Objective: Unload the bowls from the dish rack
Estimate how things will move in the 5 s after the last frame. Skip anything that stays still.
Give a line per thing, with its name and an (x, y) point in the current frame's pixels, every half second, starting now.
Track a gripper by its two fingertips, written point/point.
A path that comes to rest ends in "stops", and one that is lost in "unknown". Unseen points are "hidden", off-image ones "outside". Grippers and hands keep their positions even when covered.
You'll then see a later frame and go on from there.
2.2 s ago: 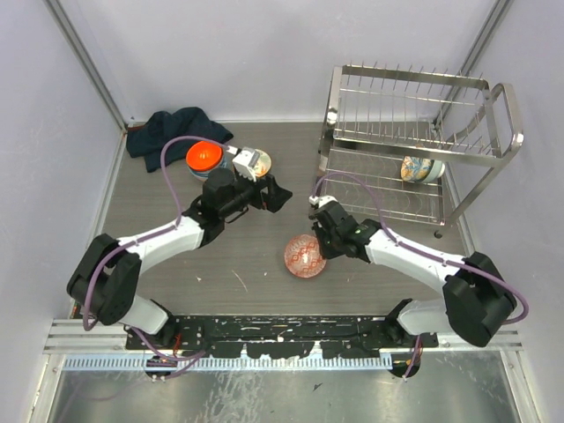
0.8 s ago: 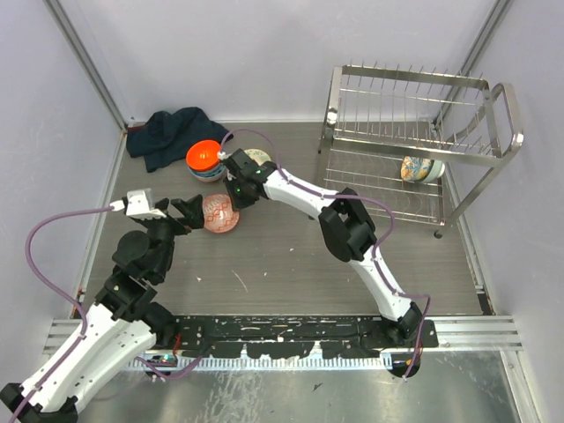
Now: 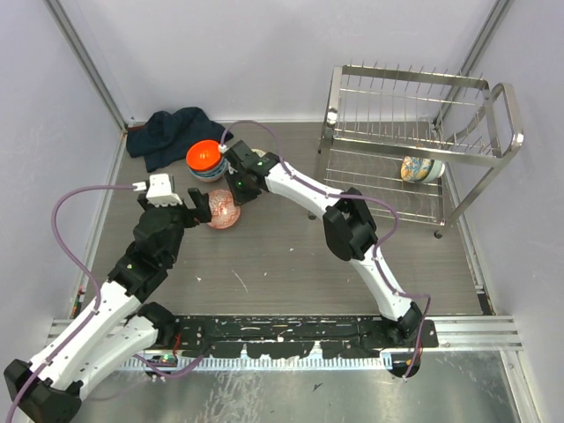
red patterned bowl: (221, 209) (225, 206) (227, 203) (227, 203) (227, 203) (228, 203) (230, 202) (231, 202) (228, 191) (237, 148) (250, 143)
robot's left gripper: (174, 197)/(206, 193) (171, 198)/(202, 193) (177, 200)/(207, 194) (184, 203)/(212, 197) (193, 208)/(219, 202) (202, 207)/(222, 202) (208, 203)/(220, 200) (214, 201)/(214, 201) (210, 195)/(210, 195) (222, 147)/(222, 147) (240, 140)/(240, 140)
robot's right gripper: (236, 205)/(240, 203) (237, 203)/(243, 201) (235, 207)/(247, 203) (239, 198)/(253, 192) (233, 208)/(248, 196) (251, 192)/(270, 180) (269, 193)/(288, 182) (272, 192)/(291, 181) (274, 192)/(293, 181) (290, 186)/(310, 177) (306, 183)/(328, 175)

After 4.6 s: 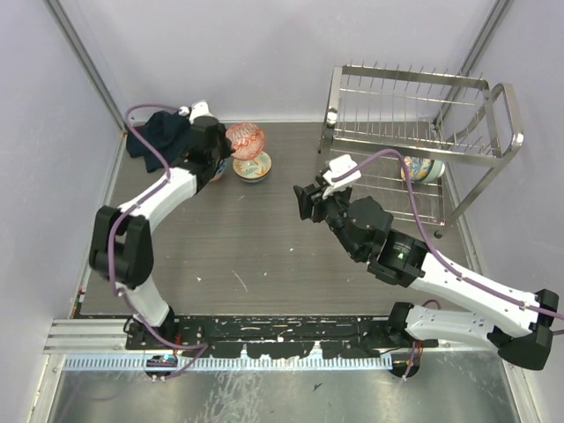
red patterned bowl: (244, 141) (252, 144) (258, 148) (257, 153) (256, 156) (255, 159) stops
robot's left gripper: (228, 142)/(228, 142) (241, 142)/(241, 142) (241, 149)/(241, 149) (241, 152)/(241, 152) (237, 159)/(242, 158) (234, 158)/(247, 155) (234, 150)/(248, 147) (247, 146)/(277, 146) (288, 177)/(316, 191) (311, 173)/(337, 190) (306, 163)/(332, 177)
robot's right gripper: (295, 186)/(316, 176) (308, 183)/(330, 175) (312, 185)/(334, 177) (312, 185)/(334, 178) (312, 185)/(334, 178) (312, 185)/(334, 178) (314, 185)/(336, 177) (357, 177)/(391, 179) (424, 179)/(462, 200) (437, 188)/(476, 210) (409, 181)/(452, 198)

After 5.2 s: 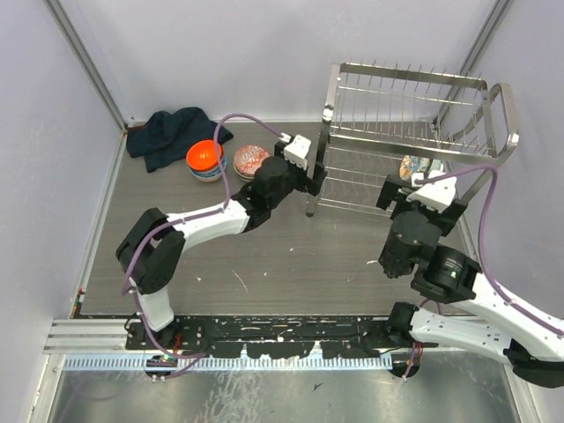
metal dish rack: (407, 141) (393, 134) (385, 127) (382, 124) (382, 123) (382, 122) (382, 122) (381, 122) (380, 122) (376, 126) (369, 128)
yellow floral bowl: (412, 167) (407, 164) (405, 160) (404, 158) (404, 157) (403, 157) (403, 156) (403, 157) (403, 162) (397, 172) (391, 182)
pale green bowl: (428, 168) (423, 166) (420, 164) (419, 163) (419, 163) (418, 163) (417, 162) (417, 163) (415, 169) (408, 180) (398, 191)
robot's left gripper: (299, 158)/(325, 171) (288, 145)/(313, 155) (281, 133)/(305, 141) (281, 128)/(304, 135) (283, 128)/(305, 135) (283, 127)/(305, 134) (283, 125)/(305, 132) (284, 124)/(305, 131) (285, 124)/(306, 131) (281, 126)/(302, 132) (278, 133)/(298, 139)
robot's right gripper: (398, 180)/(441, 195) (351, 175)/(391, 180) (367, 173)/(407, 181) (387, 189)/(425, 201) (409, 193)/(446, 209) (412, 187)/(445, 203) (406, 175)/(436, 188) (416, 178)/(426, 182) (415, 183)/(423, 186) (397, 192)/(406, 195) (377, 199)/(385, 201)

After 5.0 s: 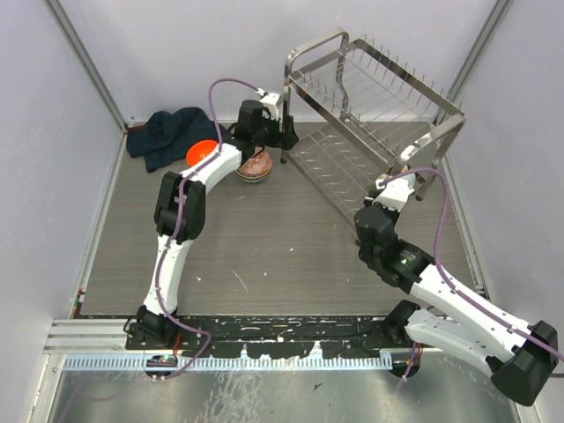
yellow floral bowl: (390, 182) (387, 186) (384, 191) (381, 198) stops
pale green bowl: (397, 192) (392, 196) (388, 202) (384, 209) stops
robot's left gripper: (278, 133)/(298, 139) (281, 118)/(302, 124) (294, 119)/(314, 127) (297, 119)/(318, 129) (287, 136)/(310, 145) (265, 139)/(290, 146) (270, 163)/(296, 174) (290, 194)/(315, 209) (317, 215)/(342, 236) (325, 217)/(349, 236) (326, 210)/(349, 226)
robot's right gripper: (375, 200)/(383, 202) (352, 207)/(362, 208) (345, 208)/(353, 209) (329, 211)/(337, 211) (327, 210)/(347, 210) (332, 209)/(358, 211) (331, 213)/(360, 212) (328, 217)/(356, 212) (341, 217)/(369, 212) (364, 212)/(394, 213) (378, 210)/(408, 214)

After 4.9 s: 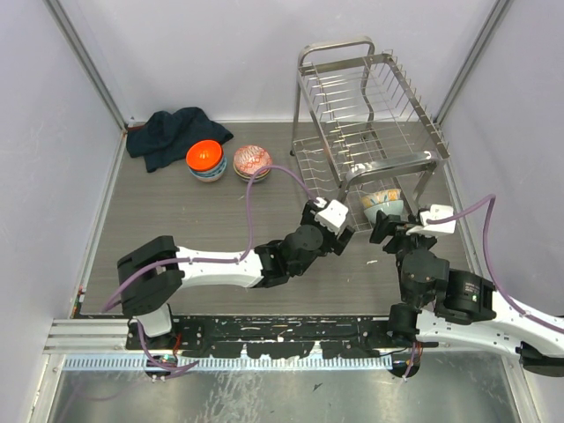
metal dish rack: (366, 138) (359, 139) (353, 140) (345, 141) (334, 142) (327, 142) (323, 142) stops
yellow floral bowl: (382, 200) (374, 202) (367, 203) (358, 205) (345, 205) (340, 206) (336, 205) stops
pale green bowl: (384, 211) (376, 213) (367, 215) (358, 217) (345, 218) (339, 218) (334, 218) stops
robot's left gripper: (327, 211)/(350, 227) (316, 210)/(338, 223) (297, 210)/(319, 222) (275, 207)/(298, 215) (258, 203)/(281, 209) (253, 201)/(276, 206) (243, 198)/(266, 202) (249, 196)/(272, 201) (256, 198)/(278, 204) stops
robot's right gripper: (377, 211)/(407, 214) (383, 209)/(414, 213) (394, 207)/(424, 214) (403, 204)/(432, 213) (411, 198)/(443, 210) (385, 194)/(421, 202) (370, 195)/(406, 200) (371, 196)/(406, 201) (371, 193)/(406, 198) (352, 159)/(392, 163) (352, 104)/(392, 110)

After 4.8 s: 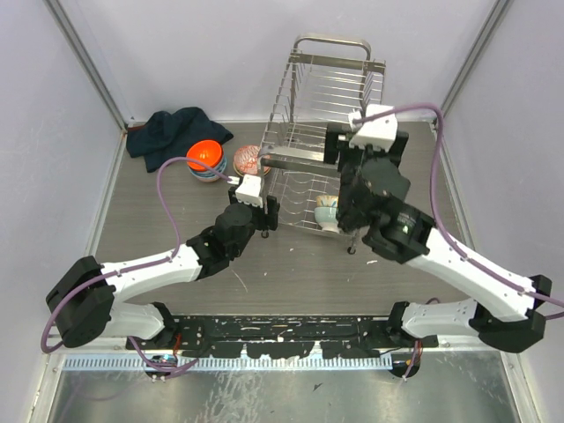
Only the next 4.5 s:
metal dish rack: (323, 142) (323, 142) (323, 142) (323, 141) (325, 139) (335, 136) (341, 131) stops
yellow floral bowl: (335, 206) (335, 206) (335, 206) (336, 205) (337, 204) (342, 203) (343, 197) stops
pale green bowl: (332, 219) (332, 219) (332, 218) (332, 218) (333, 216) (336, 214) (336, 207) stops
robot's left gripper: (256, 197)/(278, 203) (255, 197)/(278, 203) (255, 197)/(278, 203) (253, 195)/(276, 201) (252, 190)/(275, 196) (258, 181)/(280, 188) (263, 172)/(284, 178) (267, 171)/(287, 178) (268, 170)/(288, 176) (267, 165)/(287, 171)
robot's right gripper: (344, 128)/(384, 133) (365, 82)/(404, 88) (360, 82)/(395, 85) (371, 80)/(405, 85) (374, 89)/(407, 95) (392, 92)/(427, 100) (401, 94)/(437, 104) (395, 83)/(431, 91) (385, 83)/(419, 89) (394, 86)/(428, 92)

